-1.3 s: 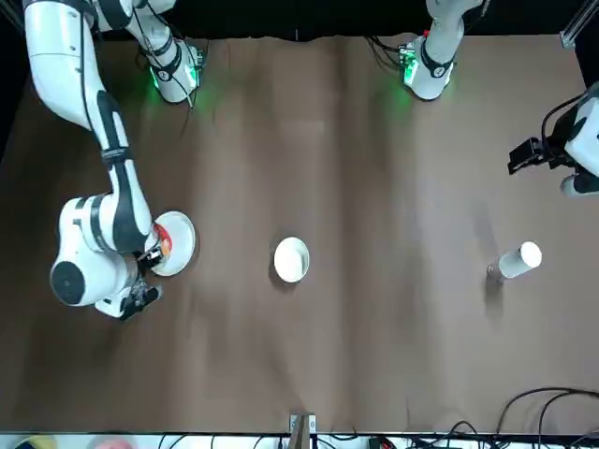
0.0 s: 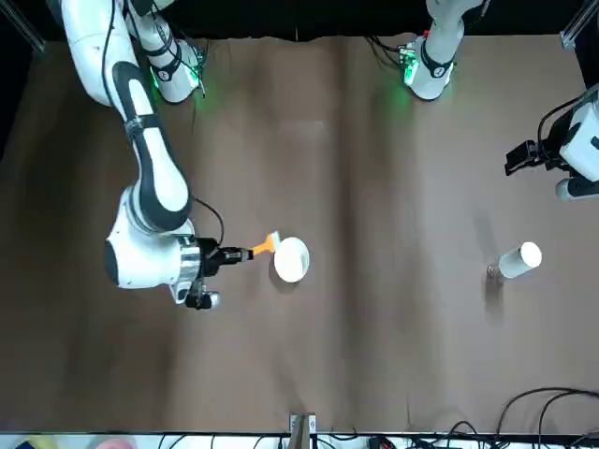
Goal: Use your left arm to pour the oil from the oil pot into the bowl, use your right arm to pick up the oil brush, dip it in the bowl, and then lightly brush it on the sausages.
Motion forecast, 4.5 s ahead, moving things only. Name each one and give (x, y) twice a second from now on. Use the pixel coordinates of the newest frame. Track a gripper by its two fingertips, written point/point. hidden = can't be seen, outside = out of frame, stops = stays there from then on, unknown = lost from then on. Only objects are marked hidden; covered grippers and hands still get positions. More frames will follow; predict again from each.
orange oil brush: (266, 245) (284, 257) (284, 260) (286, 258) (285, 262) stops
left gripper: (254, 251)/(254, 256) (272, 261)/(272, 267) (272, 265)/(272, 269) (275, 262)/(275, 267) (273, 265)/(273, 270) (267, 269)/(266, 276) (236, 265)/(234, 271) (184, 226)/(182, 233) (132, 187)/(130, 196) (97, 161)/(95, 170)
right gripper: (505, 166)/(507, 175) (506, 170)/(508, 179) (502, 176)/(505, 185) (501, 178)/(502, 187) (499, 181)/(501, 190) (498, 181)/(500, 190) (497, 181)/(499, 190) stops

